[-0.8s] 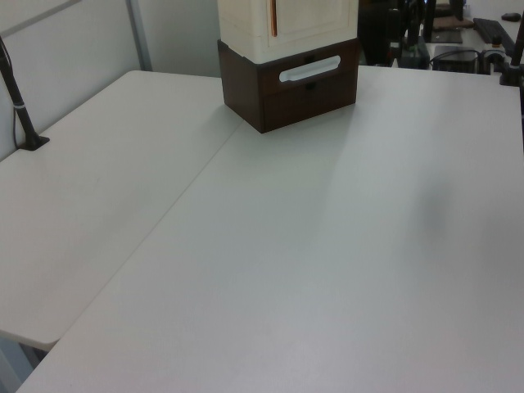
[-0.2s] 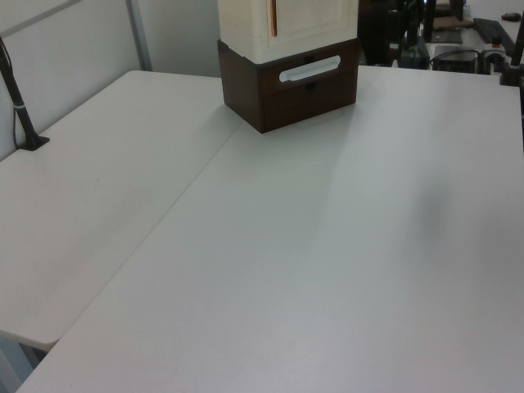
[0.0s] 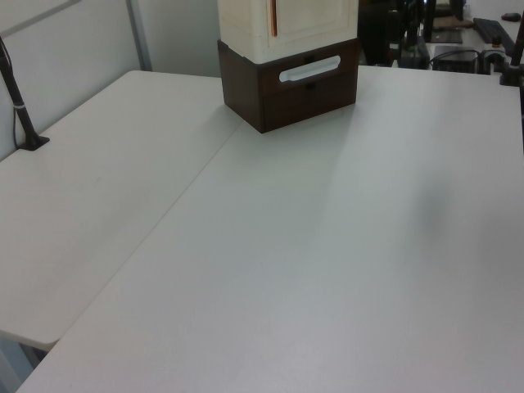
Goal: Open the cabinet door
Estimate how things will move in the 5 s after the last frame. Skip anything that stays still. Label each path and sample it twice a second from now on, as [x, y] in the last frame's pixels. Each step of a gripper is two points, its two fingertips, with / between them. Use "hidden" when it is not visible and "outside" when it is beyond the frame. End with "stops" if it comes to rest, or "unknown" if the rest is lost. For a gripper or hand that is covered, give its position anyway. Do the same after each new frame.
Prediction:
gripper: [412, 44]/[397, 58] [408, 48]/[393, 62] [369, 36]/[350, 48] [314, 20]/[290, 24] [289, 8]/[263, 8] [290, 5]/[264, 5] outside outside outside/[271, 0] outside [283, 1]/[279, 2]

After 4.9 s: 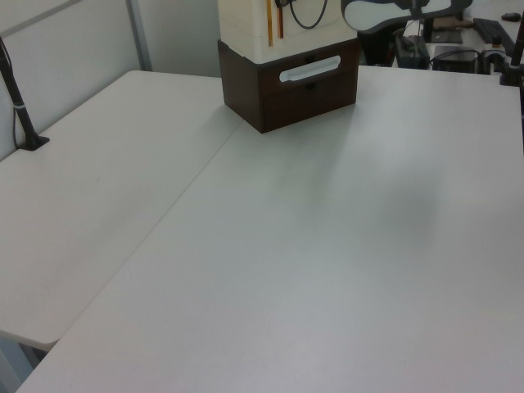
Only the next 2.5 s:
cream cabinet door with copper handle: [312, 14] [316, 16] [323, 17] [332, 20] [336, 20] [337, 20]
gripper: [281, 1]/[277, 2] [290, 3]/[286, 4] [308, 5]/[301, 7] [358, 19]/[334, 27] [404, 48]/[385, 61] [407, 44]/[391, 58]

